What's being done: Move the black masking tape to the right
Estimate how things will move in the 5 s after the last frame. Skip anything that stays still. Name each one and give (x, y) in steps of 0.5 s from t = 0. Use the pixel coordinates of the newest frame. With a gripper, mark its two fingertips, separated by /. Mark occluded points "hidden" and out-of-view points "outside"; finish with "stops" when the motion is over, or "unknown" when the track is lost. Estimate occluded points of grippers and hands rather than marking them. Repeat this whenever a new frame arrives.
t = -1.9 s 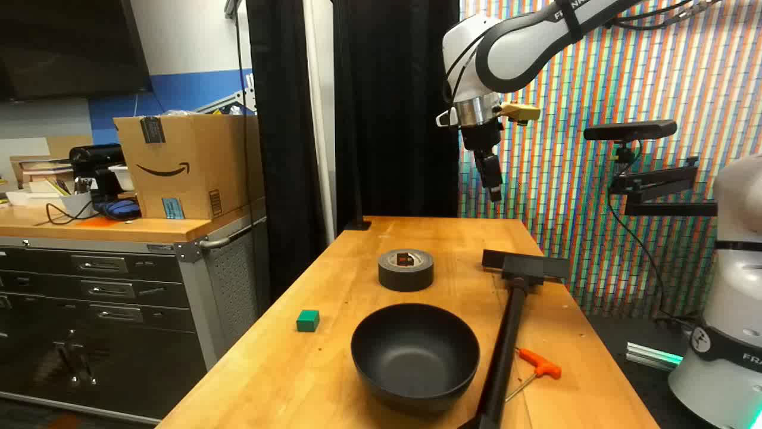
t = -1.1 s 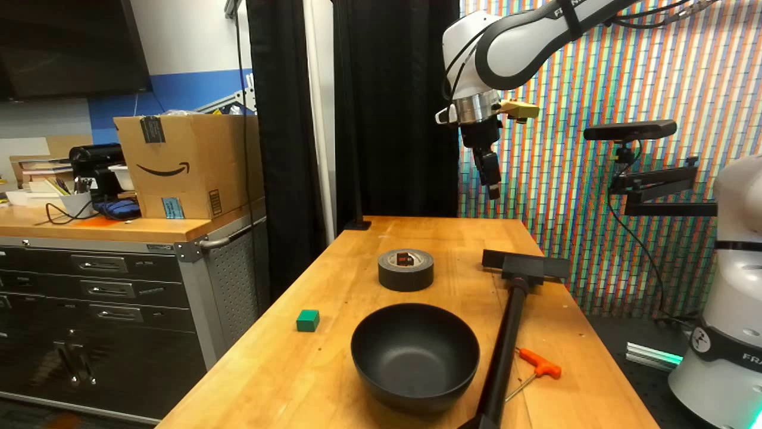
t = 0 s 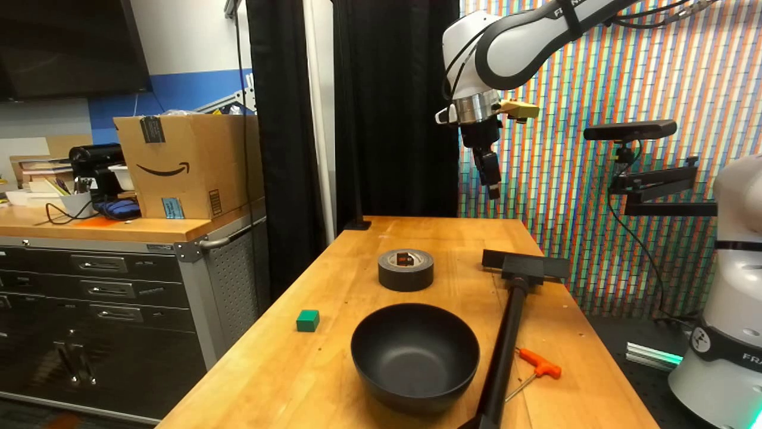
gripper: (486, 184)/(494, 197) (481, 183)/(489, 197) (457, 176)/(463, 189) (430, 180)/(435, 195) (415, 184)/(420, 196) (408, 186)/(412, 195) (410, 205)/(414, 215) (409, 230)/(413, 242) (413, 232)/(411, 249) (417, 237)/(415, 255) (419, 242)/(417, 260)

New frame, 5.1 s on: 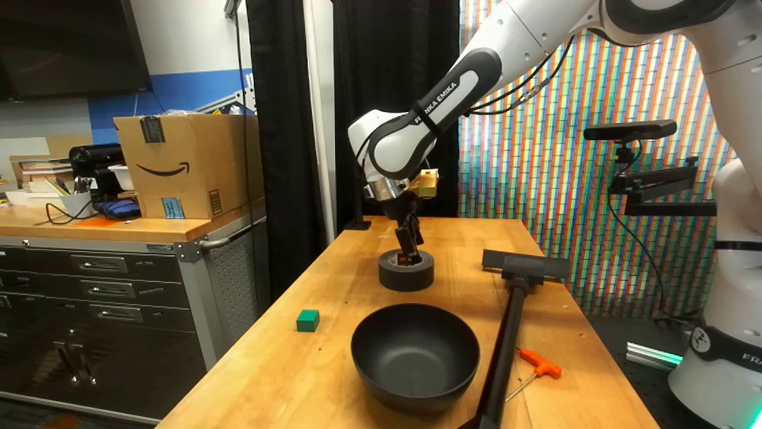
black tape roll: (406, 269) (410, 269) (419, 270) (426, 265) (437, 257) (447, 251) (452, 248) stops
gripper: (420, 244)/(419, 262) (423, 253)/(422, 265) (424, 255)/(423, 262) (426, 254)/(426, 260) (441, 245)/(440, 251) (453, 240)/(452, 245) (460, 237)/(458, 242) stops

